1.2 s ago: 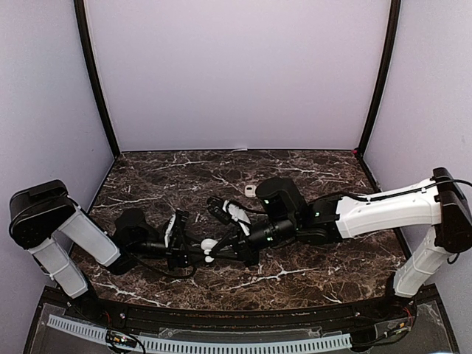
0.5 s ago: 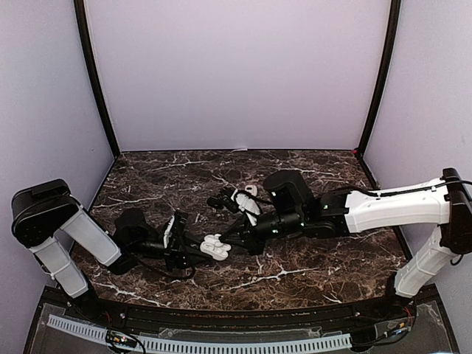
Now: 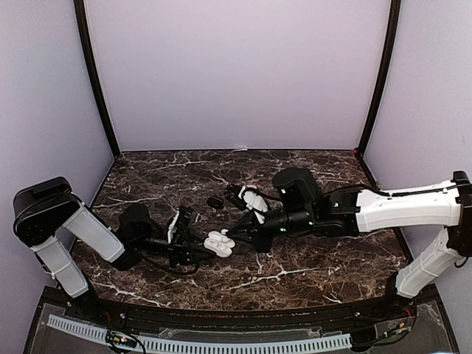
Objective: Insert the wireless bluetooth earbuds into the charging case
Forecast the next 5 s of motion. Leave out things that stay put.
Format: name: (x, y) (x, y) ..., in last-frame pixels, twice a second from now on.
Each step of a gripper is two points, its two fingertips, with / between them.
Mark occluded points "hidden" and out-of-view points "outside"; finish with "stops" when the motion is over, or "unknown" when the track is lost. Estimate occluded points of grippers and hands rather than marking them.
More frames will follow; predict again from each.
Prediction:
white oval charging case: (218, 244) (227, 247) (222, 263) (219, 268) (217, 271) stops
white earbud: (225, 233) (242, 226) (244, 257) (236, 270) (229, 276) (224, 279) (222, 279) stops
left gripper: (215, 254)/(212, 242) (222, 257)/(219, 245) (215, 270)/(215, 257) (211, 275)/(212, 261) (210, 278)/(211, 264) stops
right gripper: (227, 232)/(228, 236) (245, 223)/(245, 228) (246, 254)/(246, 260) (237, 267)/(238, 272) (230, 273)/(231, 278) (225, 276)/(226, 280) (222, 276)/(223, 280) (220, 276)/(221, 281) (221, 274)/(222, 278) (225, 269)/(225, 273) (237, 242)/(238, 246)

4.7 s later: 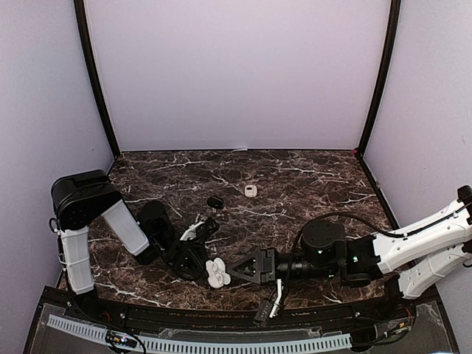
white oval charging case: (218, 273) (218, 272) (223, 258) (226, 256) (228, 253) (238, 227) (240, 207) stops
white earbud: (220, 279) (220, 278) (227, 263) hidden hidden hidden hidden hidden hidden hidden hidden
left gripper: (209, 280)/(211, 265) (210, 279)/(211, 265) (217, 266)/(216, 253) (221, 264)/(219, 251) (225, 260)/(223, 248) (236, 233)/(233, 223) (238, 213)/(235, 203) (221, 211)/(222, 199) (168, 207)/(176, 191) (137, 219)/(138, 200) (131, 217)/(130, 203)
right gripper: (226, 267)/(226, 271) (243, 230)/(244, 233) (239, 251)/(241, 255) (241, 245)/(243, 249) (248, 233)/(250, 239) (286, 211)/(292, 236) (299, 209)/(302, 235) (303, 199)/(308, 227) (314, 189)/(316, 214) (345, 183)/(344, 206) (350, 191)/(350, 211)

